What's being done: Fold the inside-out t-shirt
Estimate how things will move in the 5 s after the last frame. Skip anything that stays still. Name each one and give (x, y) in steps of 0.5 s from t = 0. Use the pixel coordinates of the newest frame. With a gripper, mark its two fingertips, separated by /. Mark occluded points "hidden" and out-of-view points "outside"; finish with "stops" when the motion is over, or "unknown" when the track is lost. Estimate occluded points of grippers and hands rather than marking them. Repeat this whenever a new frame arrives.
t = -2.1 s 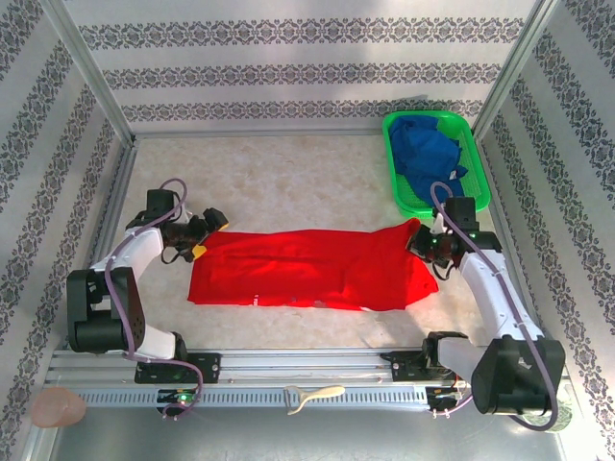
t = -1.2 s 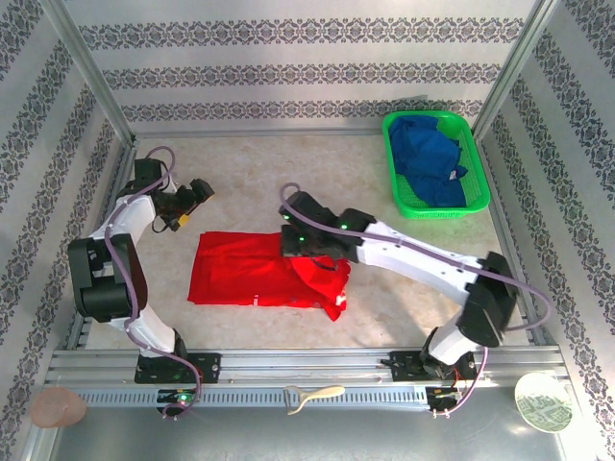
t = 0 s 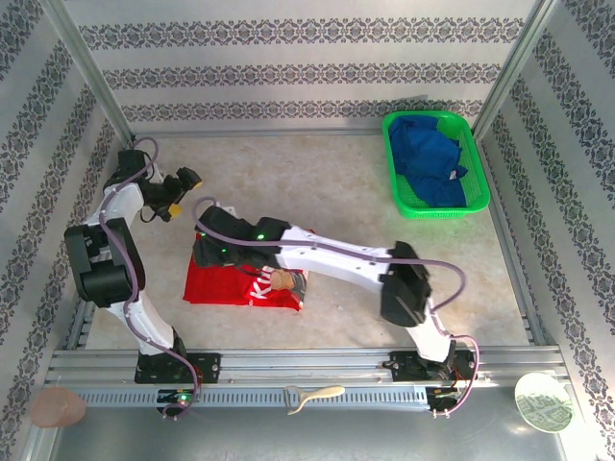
red t-shirt: (249, 269) (249, 269) (249, 269) (249, 269) (249, 269) (252, 268) (279, 260) (295, 255) (295, 255) (297, 253) (301, 249)
robot's left gripper: (181, 207)/(199, 185) (184, 217)/(201, 194) (184, 218)/(201, 195) (183, 212)/(200, 188) (223, 240)/(241, 220) (233, 283)/(255, 262) (270, 224)/(292, 209) (250, 186)/(274, 174) (234, 226)/(255, 212) (241, 226)/(260, 213) (256, 214)/(257, 214)
robot's right gripper: (203, 252)/(225, 249) (234, 256)/(253, 249) (238, 268)/(238, 268) (204, 301)/(222, 293) (295, 235)/(315, 237) (307, 250)/(307, 250) (321, 298)/(332, 302) (342, 216)/(358, 223) (299, 213)/(316, 212) (305, 209)/(312, 208) (324, 203)/(324, 203)

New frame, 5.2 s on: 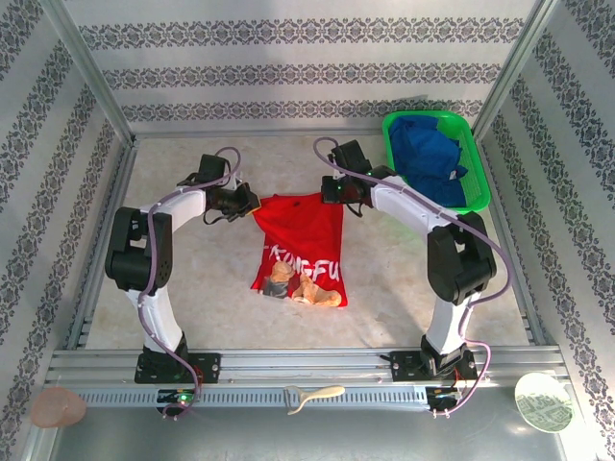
red t-shirt: (303, 248) (308, 243) (312, 238) (313, 237) (314, 237) (315, 237) (316, 236) (317, 235) stops
robot's left gripper: (258, 207)/(259, 207) (277, 178)/(277, 178) (272, 193)/(286, 182) (287, 226)/(300, 219) (279, 252)/(291, 246) (280, 251)/(291, 245) stops
robot's right gripper: (328, 193)/(329, 193) (349, 197)/(349, 197) (361, 201)/(373, 205) (328, 192)/(341, 196) (298, 198)/(312, 201) (300, 192)/(309, 194) (307, 181)/(307, 181) (302, 193)/(316, 195) (298, 187)/(311, 190) (307, 192)/(308, 192) (310, 175)/(311, 175)

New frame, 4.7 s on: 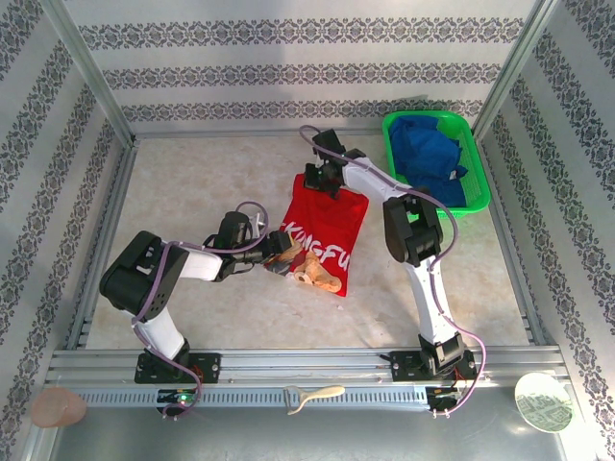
red t-shirt: (319, 232) (319, 230) (317, 231) (321, 235) (311, 256) (313, 256) (317, 255) (321, 251) stops
robot's left gripper: (283, 250)/(293, 244) (283, 250)/(293, 244) (284, 238)/(295, 231) (288, 255)/(297, 248) (284, 279)/(292, 272) (289, 263)/(302, 259) (297, 280)/(308, 276) (300, 280)/(309, 276) (306, 274)/(319, 269) (275, 211)/(295, 202) (279, 222)/(301, 216)
robot's right gripper: (311, 185)/(311, 185) (307, 175)/(320, 178) (319, 193)/(334, 196) (320, 243)/(334, 248) (334, 225)/(349, 231) (336, 220)/(352, 223) (343, 218)/(345, 218) (354, 204)/(354, 204) (350, 204)/(368, 208) (346, 197)/(368, 203) (342, 209)/(363, 216)

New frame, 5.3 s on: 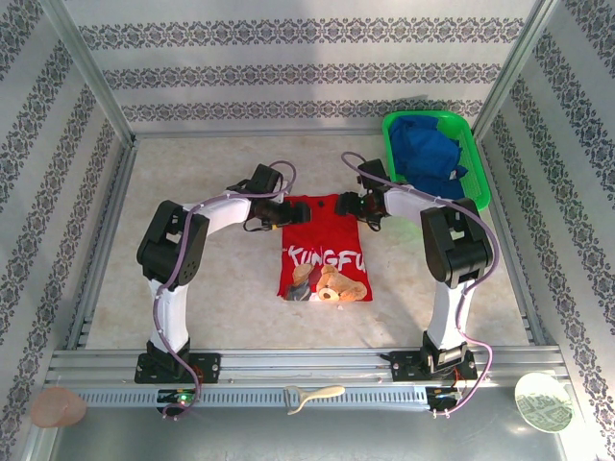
red t-shirt: (324, 250) (324, 250) (324, 252) (321, 252) (314, 204) (313, 183) (319, 228) (324, 219) stops
robot's left gripper: (285, 225)/(307, 220) (286, 225)/(305, 222) (295, 228)/(305, 225) (296, 222)/(296, 222) (292, 175)/(293, 175) (283, 169)/(284, 169) (289, 222)/(289, 222) (299, 212)/(299, 212) (283, 192)/(299, 190) (305, 224)/(318, 221) (283, 202)/(300, 195)
robot's right gripper: (339, 212)/(359, 218) (341, 211)/(358, 218) (331, 216)/(340, 221) (335, 219)/(335, 219) (332, 178)/(333, 178) (334, 168)/(335, 169) (341, 227)/(341, 227) (354, 220)/(355, 220) (360, 204)/(366, 208) (343, 232)/(345, 234) (350, 208)/(352, 210)

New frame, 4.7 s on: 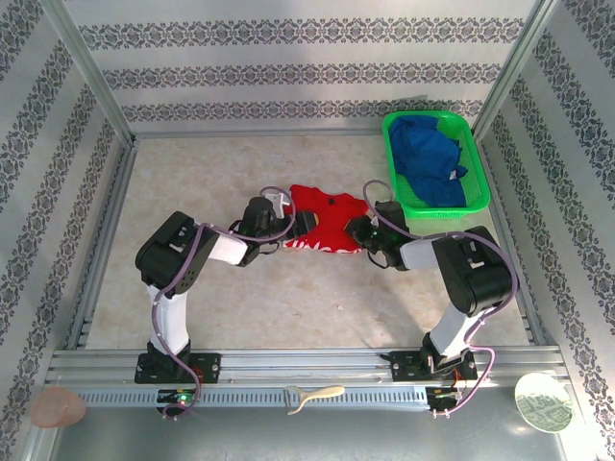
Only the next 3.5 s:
red t-shirt: (327, 220) (325, 220) (328, 219) (278, 202) (229, 186) (199, 176) stops
robot's left gripper: (304, 222)/(316, 219) (273, 195)/(293, 188) (289, 229)/(306, 225) (265, 212)/(265, 211) (168, 185)/(179, 181) (138, 162)/(170, 153) (183, 245)/(215, 245) (182, 217)/(214, 217)
robot's right gripper: (347, 226)/(349, 228) (348, 207)/(350, 209) (350, 216)/(352, 218) (369, 183)/(379, 192) (392, 217)/(408, 232) (416, 215)/(444, 234) (428, 225)/(463, 236) (405, 218)/(437, 223)

